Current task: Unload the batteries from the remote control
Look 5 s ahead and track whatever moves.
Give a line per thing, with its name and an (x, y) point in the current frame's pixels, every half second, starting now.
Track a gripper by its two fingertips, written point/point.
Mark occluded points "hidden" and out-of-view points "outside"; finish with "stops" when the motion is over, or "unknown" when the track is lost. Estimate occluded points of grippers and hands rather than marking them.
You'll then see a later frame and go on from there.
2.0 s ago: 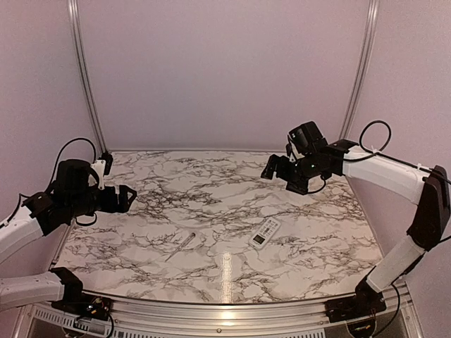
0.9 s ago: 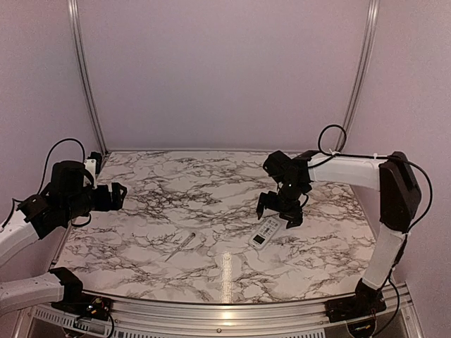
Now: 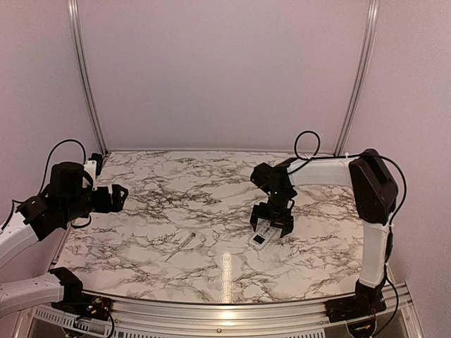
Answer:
white remote control: (265, 233) (268, 234) (264, 229) (252, 206) (244, 179) (241, 154) (238, 131) (233, 109) (227, 105) (222, 103) (221, 103)
robot's left gripper: (102, 191)/(127, 191) (105, 194)/(131, 195) (110, 198)/(135, 200) (111, 200)/(136, 202) (112, 182)/(137, 181) (128, 177)/(150, 170) (157, 160)/(168, 146) (186, 129)/(186, 111) (205, 126)/(205, 110) (209, 119)/(206, 103) (214, 117)/(210, 103)
robot's right gripper: (255, 230)/(280, 236) (261, 232)/(275, 235) (257, 227)/(271, 230) (244, 200)/(257, 205) (237, 171)/(248, 178) (236, 147)/(246, 155) (236, 124)/(242, 134) (233, 96)/(234, 107) (228, 89)/(227, 100) (224, 91)/(224, 101) (220, 94)/(221, 104)

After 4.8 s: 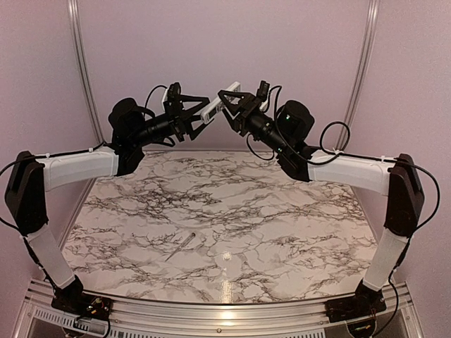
white remote control: (221, 103) (221, 104) (224, 113) (221, 114) (216, 122) (216, 137) (220, 153) (224, 158) (227, 161) (230, 163) (234, 155)
robot's left gripper: (212, 118)/(208, 101) (214, 117)/(212, 106) (214, 118)/(212, 107) (214, 126)/(215, 117) (200, 126)/(206, 127) (202, 142)/(207, 156) (206, 150)/(209, 167) (211, 157)/(213, 174) (214, 156)/(217, 172) (215, 157)/(219, 173) (194, 140)/(210, 162)
robot's right gripper: (221, 93)/(221, 103) (220, 94)/(221, 104) (218, 94)/(220, 106) (227, 98)/(236, 118) (259, 107)/(270, 129) (258, 116)/(267, 140) (247, 135)/(257, 158) (233, 142)/(239, 157) (232, 148)/(237, 160) (235, 152)/(238, 157) (236, 149)/(239, 154)

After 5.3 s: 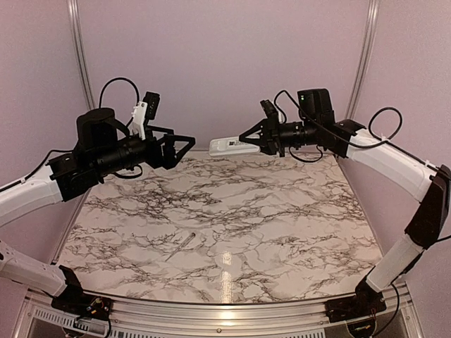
white remote control: (236, 146) (240, 144) (232, 150) (228, 154) (225, 155) (223, 155) (223, 156) (223, 155) (221, 158) (216, 162) (213, 167)
robot's left gripper: (172, 132)/(194, 140) (169, 151)/(186, 143) (180, 162)/(186, 150) (201, 165)/(203, 153) (207, 162)/(207, 152) (210, 162)/(210, 155) (211, 162)/(211, 154) (214, 160)/(214, 155) (215, 161)/(215, 157) (210, 165)/(212, 163) (206, 167)/(209, 164)
robot's right gripper: (241, 138)/(243, 142) (248, 137)/(249, 140) (240, 142)/(240, 146) (237, 147)/(236, 150) (234, 146)/(234, 149) (231, 148)/(230, 151) (231, 148)/(230, 151) (231, 147)/(231, 150) (230, 146)/(233, 155) (266, 116)/(280, 128) (271, 123)/(286, 136)

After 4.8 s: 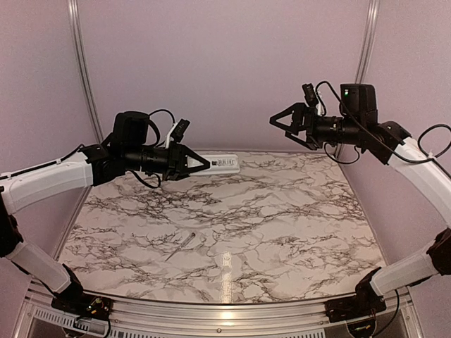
white remote control: (212, 165) (216, 172) (228, 161) (229, 159) (230, 157) stops
robot's left gripper: (206, 168)/(208, 165) (211, 176)/(213, 173) (223, 161)/(226, 158) (224, 162)/(227, 159) (224, 161)/(227, 158) (224, 157)/(227, 154) stops
robot's right gripper: (271, 120)/(286, 133) (272, 125)/(286, 139) (262, 129)/(276, 142) (241, 136)/(255, 148) (240, 132)/(252, 145) (239, 136)/(253, 148) (239, 137)/(252, 148) (238, 138)/(252, 148) stops

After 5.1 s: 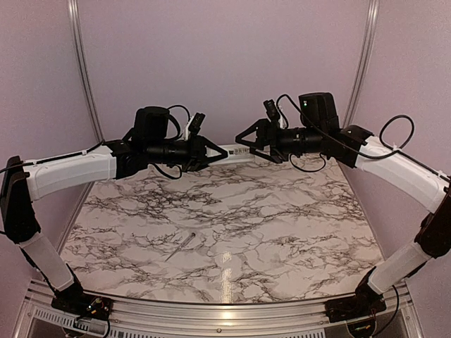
robot's right gripper: (236, 140)/(249, 151) (240, 137)/(251, 148) (242, 135)/(250, 147) (244, 136)/(246, 148) (247, 135)/(248, 148) (250, 131)/(257, 142) (250, 129)/(258, 140) (248, 127)/(256, 138) (244, 131)/(253, 141) (241, 132)/(251, 142) (239, 133)/(249, 142)

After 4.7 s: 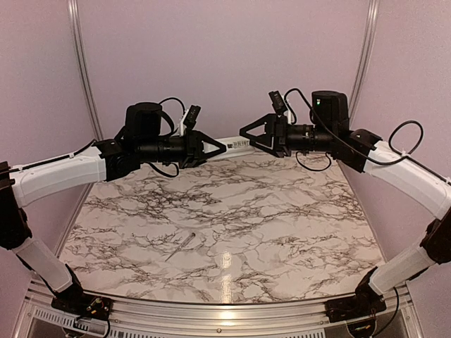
robot's right gripper: (240, 132)/(250, 142) (239, 133)/(249, 142) (234, 133)/(240, 143) (241, 139)/(252, 147) (238, 140)/(252, 148) (237, 137)/(251, 145) (236, 137)/(250, 146) (236, 139)/(249, 148) (235, 141)/(249, 150) (235, 142)/(248, 151) (239, 138)/(249, 149)

